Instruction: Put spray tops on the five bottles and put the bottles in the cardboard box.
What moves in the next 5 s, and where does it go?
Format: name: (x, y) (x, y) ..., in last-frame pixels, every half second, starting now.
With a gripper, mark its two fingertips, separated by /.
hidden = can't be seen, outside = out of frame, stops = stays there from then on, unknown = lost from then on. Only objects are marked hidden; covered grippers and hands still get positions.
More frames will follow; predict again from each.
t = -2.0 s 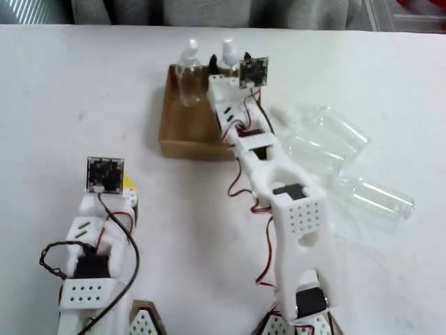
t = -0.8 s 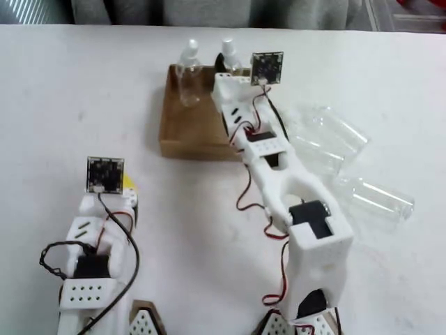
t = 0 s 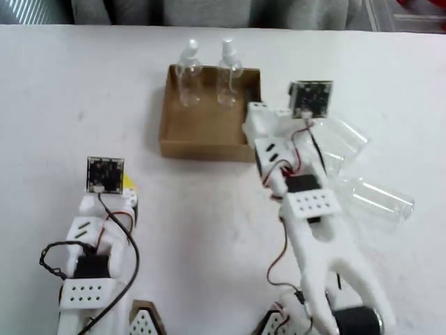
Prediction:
right gripper: (254, 102)/(292, 84) (339, 136)/(373, 140) (366, 191)/(396, 197) (341, 228)/(370, 221) (325, 237)/(351, 219) (323, 241)/(342, 217) (322, 242)/(336, 219) (323, 238)/(330, 223) (325, 236)/(330, 225) (346, 234)/(352, 224) (406, 235)/(413, 226)

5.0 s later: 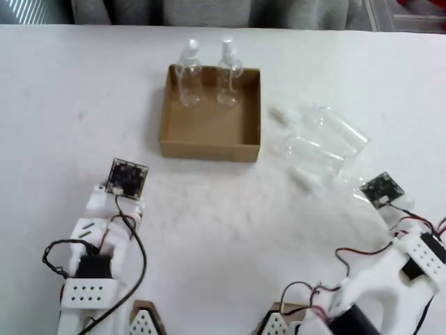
clear plastic bottle: (375, 199) (375, 199) (375, 199) (375, 199) (375, 199) (374, 199) (370, 198) (365, 197) (306, 203) (262, 210) (252, 214)
right gripper: (406, 234)/(413, 226) (411, 240)/(420, 230) (415, 246)/(428, 234) (403, 236)/(418, 220) (378, 215)/(396, 194) (363, 206)/(381, 181) (358, 205)/(377, 185) (342, 194)/(374, 183) (283, 194)/(318, 187) (243, 200)/(276, 194) (235, 206)/(267, 198)

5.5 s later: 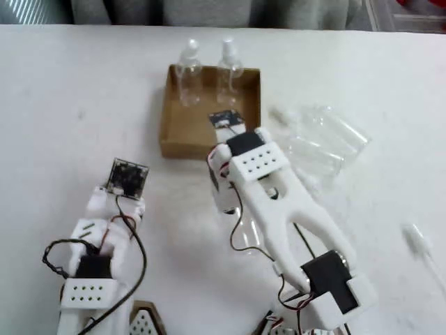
clear plastic bottle: (241, 218) (242, 218) (243, 218) (243, 218) (236, 218) (227, 219) (226, 225) (225, 225) (224, 227) stops
left gripper: (120, 175)/(128, 179) (135, 169)/(146, 172) (152, 162)/(167, 165) (183, 174)/(206, 181) (190, 182)/(221, 191) (199, 180)/(232, 191) (214, 188)/(248, 201) (220, 194)/(255, 208) (221, 199)/(257, 213) (218, 203)/(254, 216) (217, 205)/(251, 217)
right gripper: (227, 212)/(259, 202) (263, 213)/(294, 206) (284, 224)/(311, 217) (270, 235)/(295, 227) (258, 236)/(279, 228) (291, 222)/(315, 219) (321, 227)/(343, 229) stops

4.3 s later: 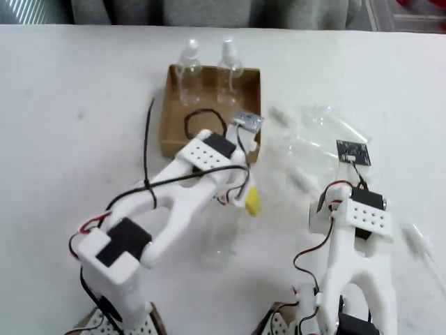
clear plastic bottle: (224, 230) (223, 230) (223, 230) (217, 225) (211, 219) (214, 231) (212, 236) (213, 236) (215, 236) (214, 232) (203, 217)
left gripper: (219, 202)/(255, 215) (217, 204)/(252, 217) (217, 205)/(249, 217) (214, 203)/(239, 218) (209, 200)/(228, 221) (207, 205)/(239, 229) (204, 208)/(245, 228) (205, 211)/(248, 227) (210, 214)/(244, 225) (213, 208)/(239, 216) (205, 194)/(232, 200)

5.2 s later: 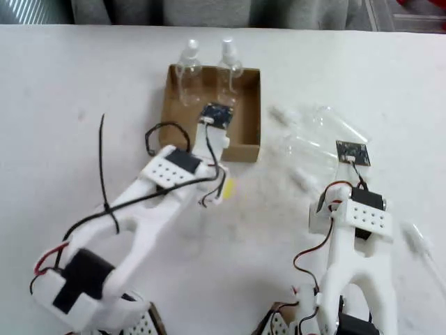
clear plastic bottle: (197, 209) (195, 188) (194, 180) (192, 176) (191, 175) (191, 176) (191, 176) (187, 175) (178, 174) stops
left gripper: (199, 187)/(229, 193) (191, 171)/(225, 177) (184, 163)/(222, 170) (178, 157)/(219, 166) (176, 155)/(218, 165) (176, 156)/(217, 165) (176, 156)/(217, 165) (172, 155)/(213, 163) (164, 153)/(204, 159) stops
right gripper: (320, 227)/(342, 228) (320, 226)/(343, 227) (356, 229)/(379, 225) (400, 233)/(423, 222) (416, 240)/(438, 226) (411, 248)/(433, 234) (414, 247)/(427, 239) (419, 234)/(431, 227) (415, 197)/(428, 192) (361, 136)/(375, 136) (282, 104)/(298, 101)

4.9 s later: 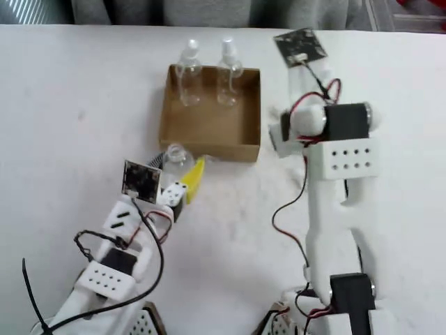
white spray top with tube: hidden hidden (220, 82) (191, 80) (183, 81) (176, 82) (180, 80) (183, 85) (184, 102) (184, 122) (185, 138)
right gripper: (290, 112)/(305, 107) (252, 74)/(271, 74) (215, 50)/(237, 53) (183, 48)/(207, 49) (174, 51)/(198, 52) (168, 53)/(191, 54) (172, 50)/(195, 50) (175, 54)/(198, 54) (177, 73)/(200, 73) (178, 98)/(200, 97) (179, 118)/(201, 117)

